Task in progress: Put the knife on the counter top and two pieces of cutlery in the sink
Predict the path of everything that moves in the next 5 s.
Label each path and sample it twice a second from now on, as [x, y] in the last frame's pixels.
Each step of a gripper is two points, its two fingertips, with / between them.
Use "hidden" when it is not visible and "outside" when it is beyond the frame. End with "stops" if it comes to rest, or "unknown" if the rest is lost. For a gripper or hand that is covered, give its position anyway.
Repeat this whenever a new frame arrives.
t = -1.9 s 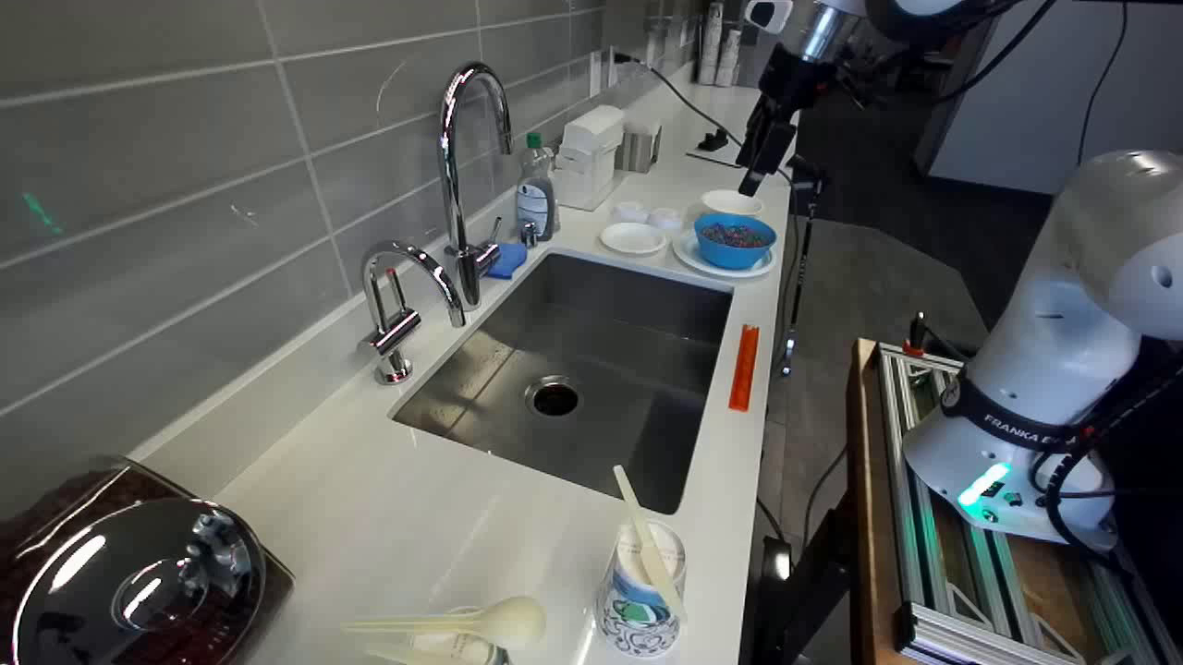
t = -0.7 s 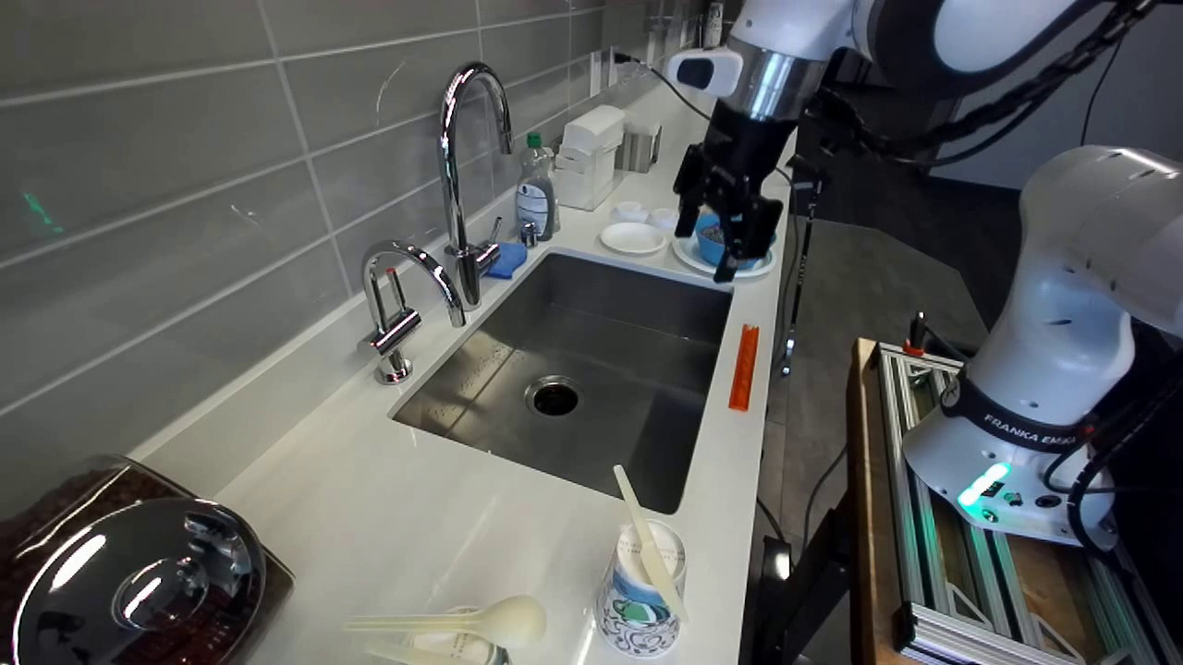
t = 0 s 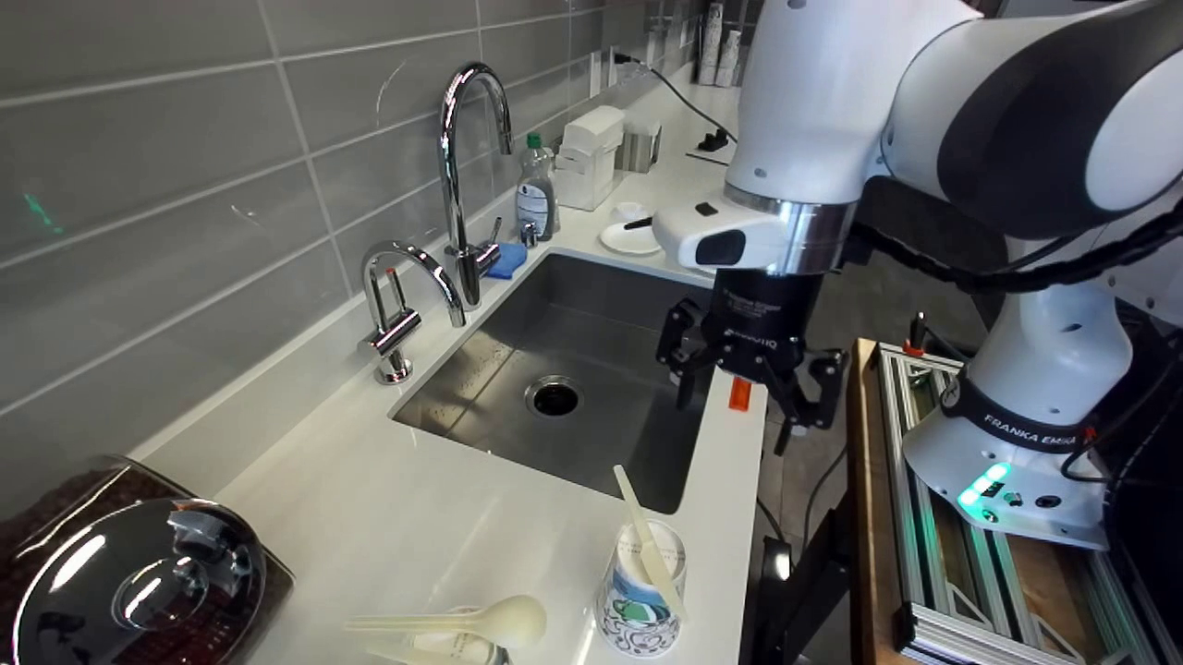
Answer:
gripper: [684, 403]/[773, 442] [720, 497]/[832, 520] [731, 530]/[850, 548] [702, 529]/[821, 556] [668, 575]/[788, 612] [619, 580]/[730, 624] [614, 592]/[728, 638] [611, 572]/[719, 613] [602, 530]/[700, 566] [617, 541]/[689, 565] [620, 541]/[698, 565]

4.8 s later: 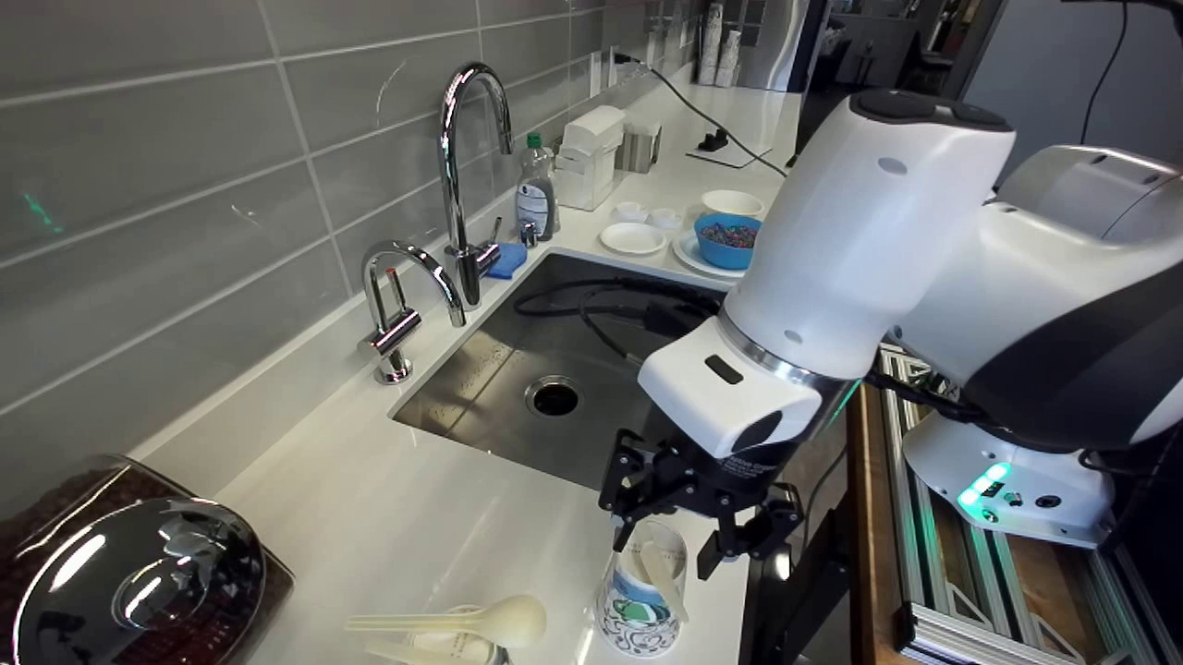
cream plastic knife: [651, 547] [649, 547] [646, 547] [645, 547] [645, 547] [645, 547] [630, 546] [616, 545] stops
patterned paper cup: [643, 591] [643, 590] [642, 590] [641, 589] [641, 589] [641, 589] [628, 587] [614, 586] stops
gripper: [620, 542]/[697, 566] [622, 542]/[691, 563] [644, 552]/[663, 558] [632, 541]/[672, 553] [606, 519]/[697, 547] [596, 518]/[690, 547] [595, 526]/[664, 546] [597, 526]/[653, 542] [585, 516]/[658, 536] [577, 510]/[647, 529] [573, 524]/[642, 540]

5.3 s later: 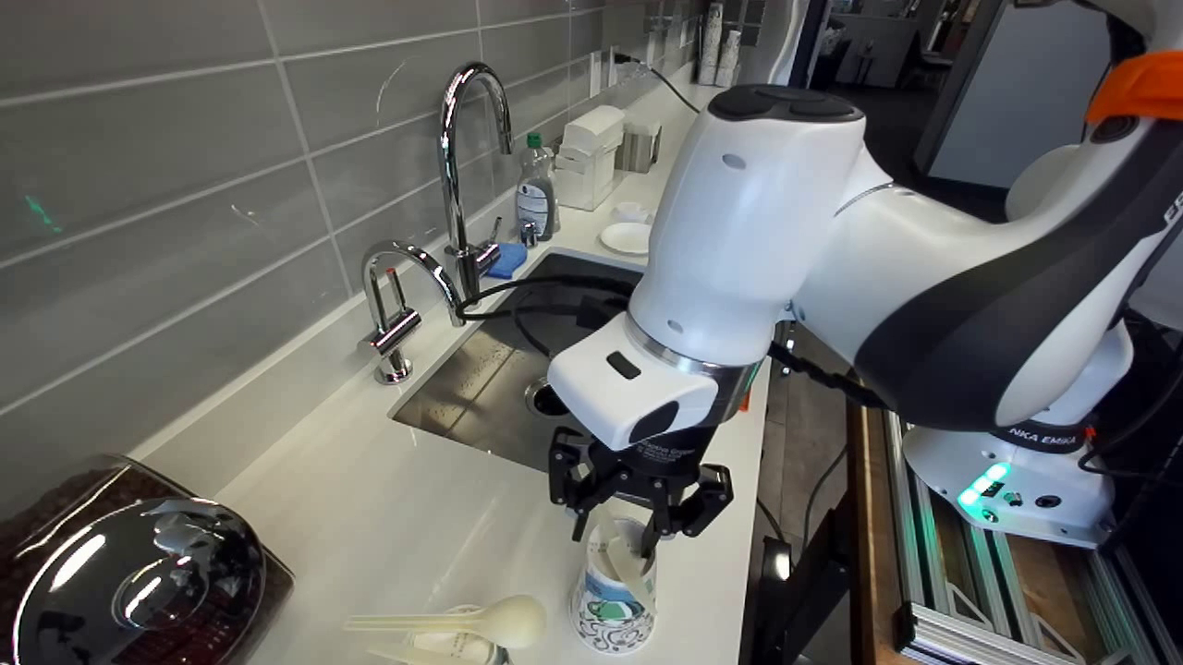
cream plastic knife: [616, 545] [603, 550] [601, 550] [591, 516] [567, 497] [534, 492] [526, 522] [518, 553] [516, 564] stops
gripper: [578, 530]/[642, 545] [594, 539]/[610, 543] [592, 541]/[608, 545] [595, 519]/[610, 522] [563, 467]/[577, 471] [530, 490]/[544, 495] [516, 527]/[528, 531] [504, 547]/[525, 554] [479, 540]/[543, 563] [457, 501]/[537, 537] [482, 432]/[557, 487]

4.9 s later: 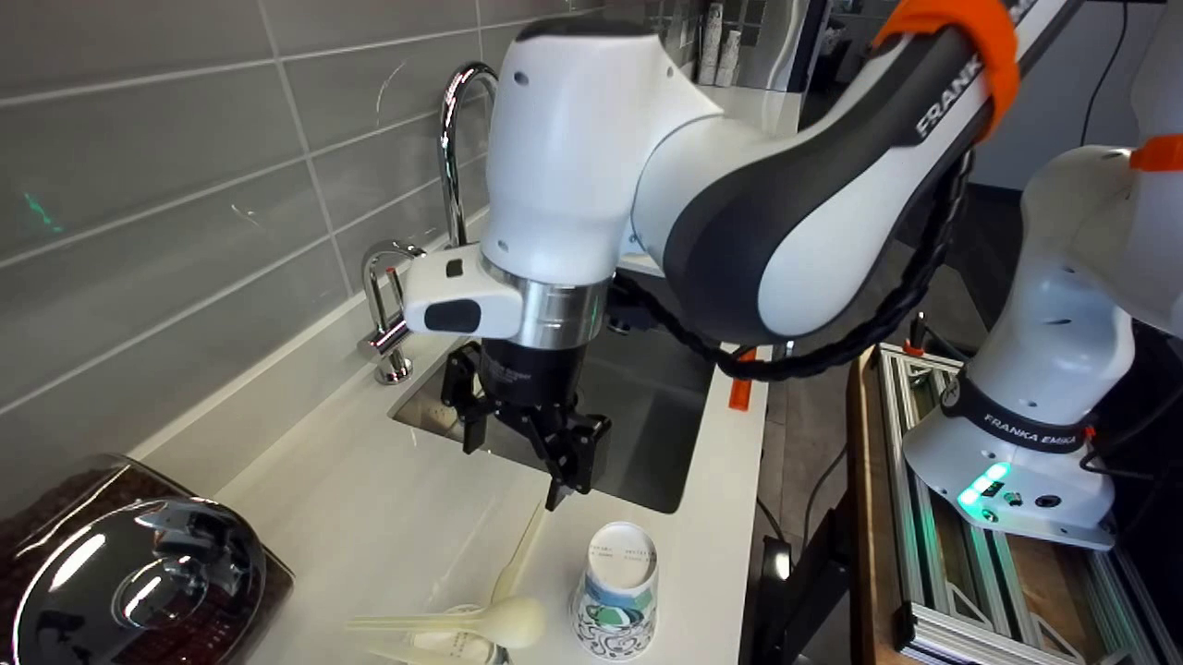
cream plastic fork: [444, 659] [444, 659] [444, 659] [444, 659] [444, 659] [444, 659] [444, 659] [444, 659] [445, 659] [455, 653] [465, 641]
gripper: [474, 450]/[551, 499] [496, 423]/[568, 492] [501, 418]/[562, 491] [482, 424]/[513, 513] [435, 478]/[447, 588] [416, 520]/[418, 642] [423, 546]/outside [430, 560]/outside [432, 569]/outside [432, 583]/outside [429, 618]/[429, 643]

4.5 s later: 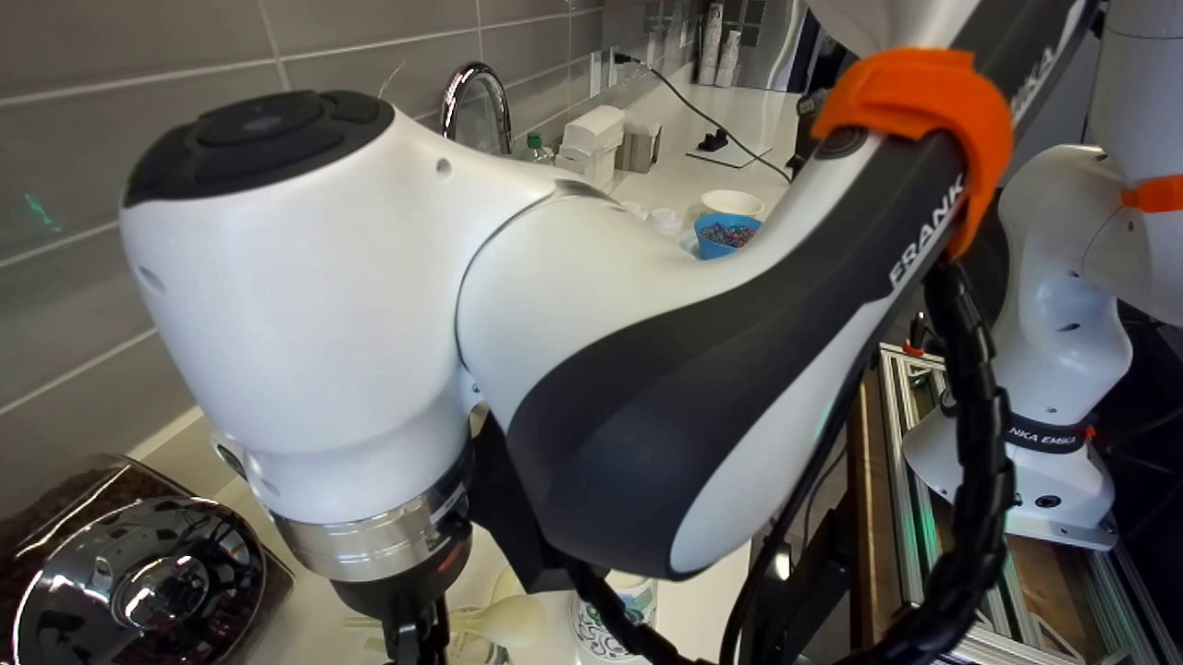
cream plastic spoon: [458, 623] [462, 617] [466, 612] [470, 602] [470, 572] [492, 531] [559, 466] [627, 402] [657, 372] stops
cream plastic fork: [455, 654] [464, 642] [473, 630] [481, 615] [481, 589] [502, 549] [568, 483] [635, 417] [662, 386] stops
gripper: [432, 580]/outside [429, 617]/[429, 643] [426, 624]/[426, 641] [422, 613]/[421, 630] [421, 597]/[420, 613] [425, 536]/[424, 552] [502, 417]/[500, 430] [610, 364]/[607, 375] [631, 370]/[628, 377] stops

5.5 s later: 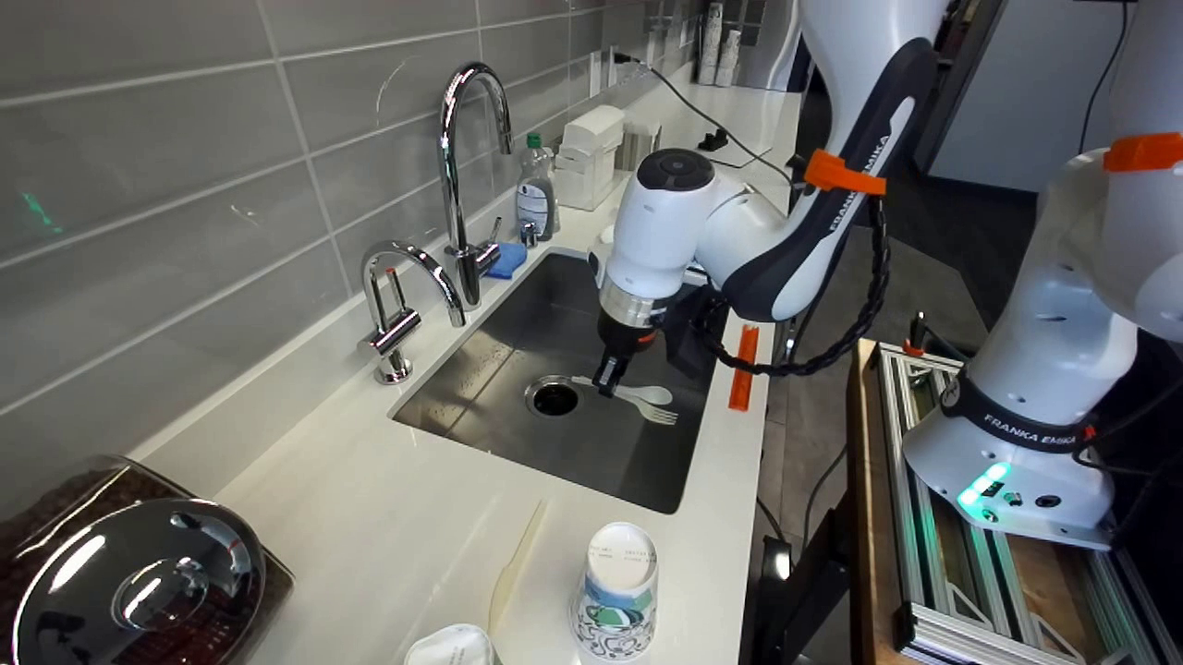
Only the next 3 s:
cream plastic spoon: [628, 390] [605, 430] [588, 456] [580, 467] stops
cream plastic fork: [630, 401] [607, 441] [590, 466] [582, 480] stops
gripper: [608, 387]/[605, 393] [584, 430]/[582, 436] [569, 456]/[567, 462] [567, 459]/[561, 476] [567, 442]/[554, 483] [561, 405]/[546, 449] [601, 365]/[585, 415]

